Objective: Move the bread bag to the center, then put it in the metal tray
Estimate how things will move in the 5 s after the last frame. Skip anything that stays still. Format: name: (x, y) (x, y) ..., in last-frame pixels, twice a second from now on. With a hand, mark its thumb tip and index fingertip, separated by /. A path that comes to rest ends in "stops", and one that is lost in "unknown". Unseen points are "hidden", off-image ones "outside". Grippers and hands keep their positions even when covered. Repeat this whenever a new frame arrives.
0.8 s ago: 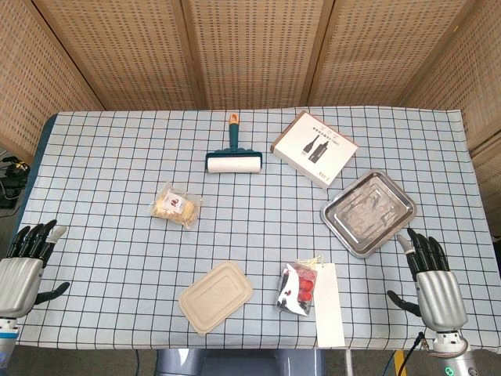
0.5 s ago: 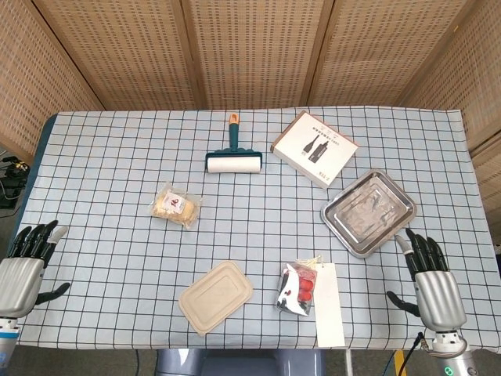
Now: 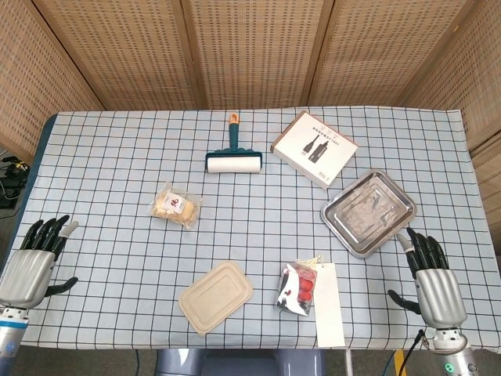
clear bag of bread: (175, 207) (175, 207) (175, 207) (176, 211) (186, 210) (228, 204) (272, 204) (278, 205) stops
left robot hand: (77, 279)/(77, 222) (114, 240)/(128, 188) (144, 225)/(161, 179) (157, 224)/(171, 187) (172, 219)/(186, 188) (212, 211)/(226, 182) (255, 215)/(273, 173) (229, 215)/(247, 167) (150, 240)/(157, 187) (79, 265)/(74, 208) (76, 265)/(71, 208)
right robot hand: (389, 291)/(398, 235) (396, 286)/(407, 230) (402, 282)/(416, 226) (402, 282)/(417, 225) (404, 280)/(420, 224) (411, 277)/(431, 220) (421, 273)/(445, 217) (414, 276)/(434, 221) (393, 272)/(407, 216) (356, 260)/(360, 205) (284, 247)/(275, 194)

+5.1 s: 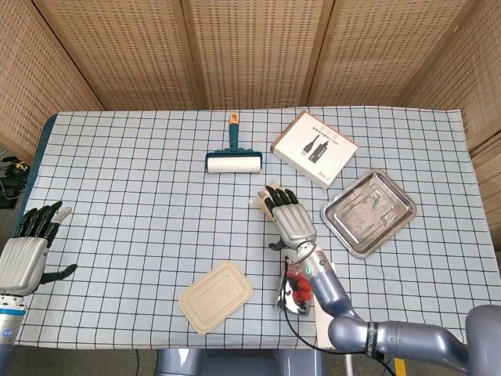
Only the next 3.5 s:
clear bag of bread: (277, 205) (277, 205) (280, 211) (282, 217) (316, 206) (359, 197) (371, 197) (369, 199)
left robot hand: (76, 266)/(70, 208) (77, 266)/(71, 208) (78, 266)/(73, 208) (80, 266)/(76, 209) (80, 267)/(75, 209) (82, 269)/(78, 212) stops
right robot hand: (270, 245)/(260, 193) (271, 232)/(264, 183) (272, 229)/(267, 191) (272, 230)/(269, 198) (303, 214)/(305, 181) (347, 204)/(356, 173) (362, 207)/(375, 167) (360, 220)/(371, 169)

